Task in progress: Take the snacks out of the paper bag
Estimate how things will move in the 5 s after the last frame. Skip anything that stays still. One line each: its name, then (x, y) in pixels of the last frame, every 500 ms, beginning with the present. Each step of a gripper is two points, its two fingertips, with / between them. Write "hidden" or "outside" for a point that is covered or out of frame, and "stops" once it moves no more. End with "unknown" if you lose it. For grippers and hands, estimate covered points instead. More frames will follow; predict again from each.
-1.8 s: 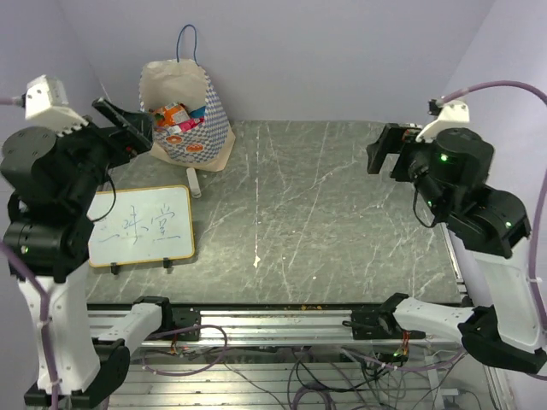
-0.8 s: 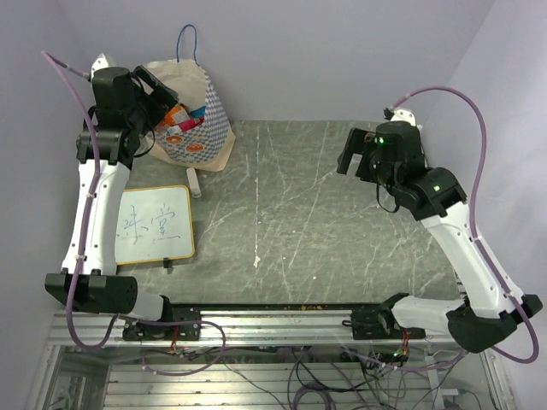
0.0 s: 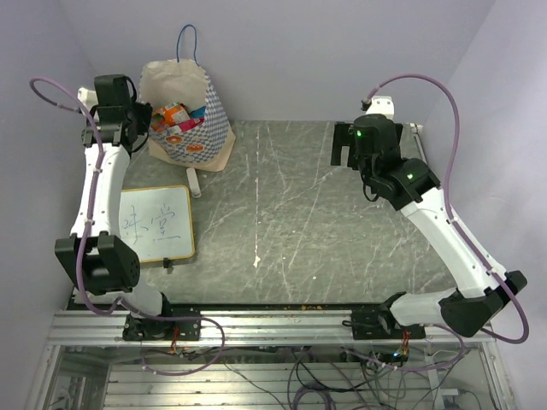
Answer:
checkered paper bag: (186, 118) (190, 119) (199, 126) (224, 144) (255, 149) (267, 167) (266, 183) (264, 189) (270, 187) (272, 197) (271, 201)
red chips packet: (185, 127) (205, 127) (218, 127) hidden (290, 159) (269, 192) (253, 210) (254, 212) (261, 207) (256, 211) (250, 212)
orange snack packet: (172, 116) hidden hidden hidden hidden (256, 169) (251, 181) (248, 187) (254, 183) (264, 190) (270, 192)
white board eraser: (194, 182) (194, 182) (197, 188) (205, 204) hidden hidden hidden hidden (198, 210) stops
robot's left gripper: (150, 116)/(151, 110) (202, 99)/(202, 99) (263, 111)/(263, 111) (324, 141)/(324, 141) (326, 191)/(326, 191) (259, 212)/(259, 212) (214, 223)/(214, 223) (218, 203)/(218, 203) (226, 185)/(226, 185) (212, 171)/(212, 171) (206, 160)/(206, 160)
robot's right gripper: (339, 148)/(376, 149) (343, 148)/(381, 151) (350, 161)/(386, 168) (362, 174)/(398, 184) (367, 184)/(404, 193) (341, 192)/(376, 195) (287, 158)/(317, 158) (293, 107)/(310, 112) (315, 109)/(315, 109) (335, 134)/(336, 134) (333, 152)/(334, 152)

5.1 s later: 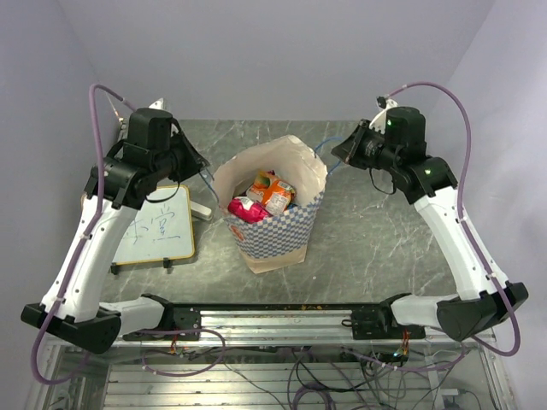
checkered paper bag: (271, 202) (269, 202) (267, 202) (266, 199) (264, 192) (262, 185) (266, 186) (270, 190) stops
red chips packet: (249, 212) (244, 214) (240, 216) (240, 206) (239, 189) (244, 177) (253, 178) (258, 181) (261, 181) (264, 182) (267, 172)
orange snack packet: (271, 192) (268, 193) (264, 194) (266, 191) (269, 187) hidden (288, 196) stops
robot's left gripper: (206, 162)/(207, 161) (182, 176)/(207, 157) (196, 182)/(204, 177) (212, 155)/(212, 155) (223, 123)/(223, 123) (246, 96)/(246, 96) (276, 109)/(276, 109) (273, 114)/(273, 114) stops
robot's right gripper: (332, 151)/(334, 151) (321, 140)/(351, 141) (323, 123)/(352, 124) (271, 140)/(297, 131) (277, 175)/(299, 168) (264, 207)/(277, 199) (255, 218)/(267, 208) (281, 180)/(302, 178) (245, 187)/(271, 183) (257, 185)/(264, 184) (270, 166)/(271, 166)

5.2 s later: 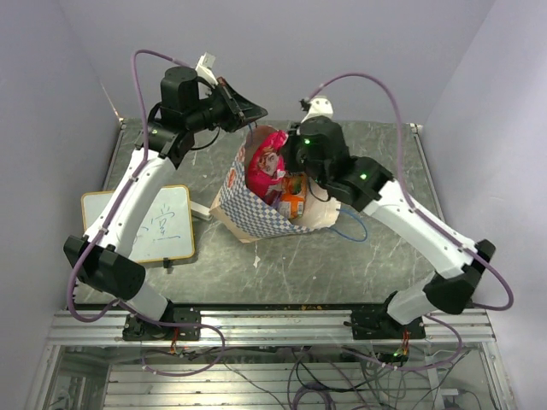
checkered paper bag: (270, 188) (273, 185) (271, 182) (270, 181) (271, 181) (273, 182) (275, 185) (283, 194) (283, 201) (283, 201) (275, 197)
red chips packet: (268, 167) (284, 150) (352, 104) (377, 116) (354, 128) (362, 170) stops
purple and white snack packet: (272, 202) (263, 195) (259, 191) (258, 190) (258, 191) (259, 191) (258, 191) (266, 198) (277, 204) (280, 205) (274, 202)
orange snack packet: (291, 196) (286, 194) (281, 189) (280, 187) (281, 189) (281, 190) (281, 190) (288, 199) (295, 206) (297, 207) (287, 207)
robot's left gripper: (266, 111)/(266, 111) (257, 112)/(257, 112) (257, 115)/(257, 115) (260, 115)/(260, 115) (262, 113)/(262, 113) (265, 115)/(265, 115) (280, 136)/(280, 136) (303, 146)/(303, 146) (327, 155)/(327, 155) (334, 157)/(334, 157) (315, 119)/(315, 119)
robot's right gripper: (282, 149)/(283, 149) (310, 121)/(311, 121) (379, 75)/(380, 75) (394, 94)/(395, 95) (376, 113)/(377, 114) (386, 203)/(396, 217) (372, 152)/(389, 166) (332, 138)/(350, 147) (337, 194)/(361, 200) (342, 217)/(368, 225) (310, 249)/(324, 249)

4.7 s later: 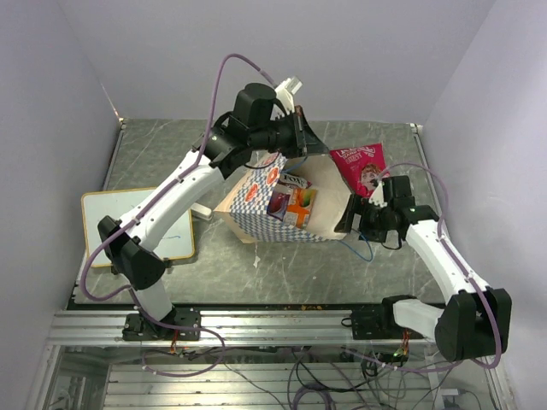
checkered paper bag: (284, 199) (269, 195) (270, 200) (270, 205) (270, 205) (270, 205) (269, 204) (269, 204) (269, 202) (270, 196) (270, 192)
purple and white snack packet: (279, 204) (270, 201) (262, 202) (254, 203) (253, 202) (255, 201) (255, 198) (255, 195) (261, 191) (293, 183) (326, 172)
orange snack packet: (296, 206) (281, 208) (278, 208) (274, 209) (274, 208) (273, 208) (271, 208) (269, 209) (265, 208) (263, 203) (267, 201)
robot's left gripper: (328, 149)/(328, 149) (322, 133)/(322, 133) (293, 161)/(293, 161) (299, 164)/(299, 164) (298, 159)/(298, 159) (298, 156)/(298, 156) (296, 162)/(296, 162) (293, 164)/(293, 164) (277, 157)/(277, 157) (273, 157)/(273, 157) (271, 156)/(271, 156)
robot's right gripper: (335, 230)/(358, 237) (282, 261)/(297, 256) (293, 257)/(318, 248) (281, 227)/(302, 221) (263, 212)/(279, 216) (255, 206)/(270, 214) (249, 204)/(263, 212) (249, 199)/(251, 200) (262, 189)/(264, 189) (294, 188)/(296, 188) (366, 154)/(368, 154)

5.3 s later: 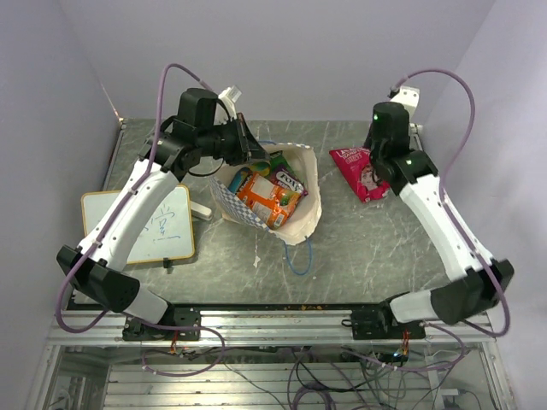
purple and white snack packet: hidden (375, 138) (373, 150) (371, 158) (368, 165) stops
robot's left gripper: (269, 156)/(269, 156) (267, 154)/(267, 154) (268, 153)/(268, 153) (268, 153)/(268, 153) (270, 160)/(270, 160) (273, 164)/(273, 164) (275, 160)/(275, 160) (275, 163)/(275, 163) stops
robot's right gripper: (381, 133)/(383, 133) (379, 138)/(380, 140) (374, 170)/(374, 171) (371, 167)/(375, 178) (361, 181)/(373, 194) (306, 188)/(322, 192) (268, 220)/(287, 224) (270, 216)/(290, 226) (265, 208)/(287, 219) (269, 209)/(277, 213) (273, 210)/(274, 210)

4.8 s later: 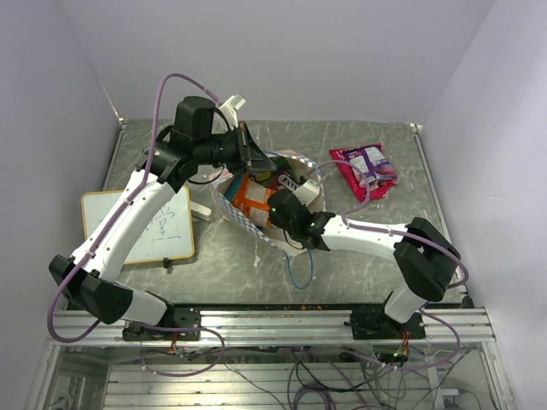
orange snack packet: (262, 203) (276, 199) (294, 187) (346, 148) (370, 128) (379, 144) (374, 158) (371, 162) stops
robot's right gripper: (272, 210)/(273, 210) (282, 203)/(283, 204) (304, 193)/(305, 193) (355, 157)/(357, 157) (376, 131)/(377, 131) (389, 151)/(389, 151) (381, 164)/(381, 164) (377, 167)/(377, 168) (375, 175)/(381, 195) (353, 188)/(369, 200) (282, 207)/(300, 199)

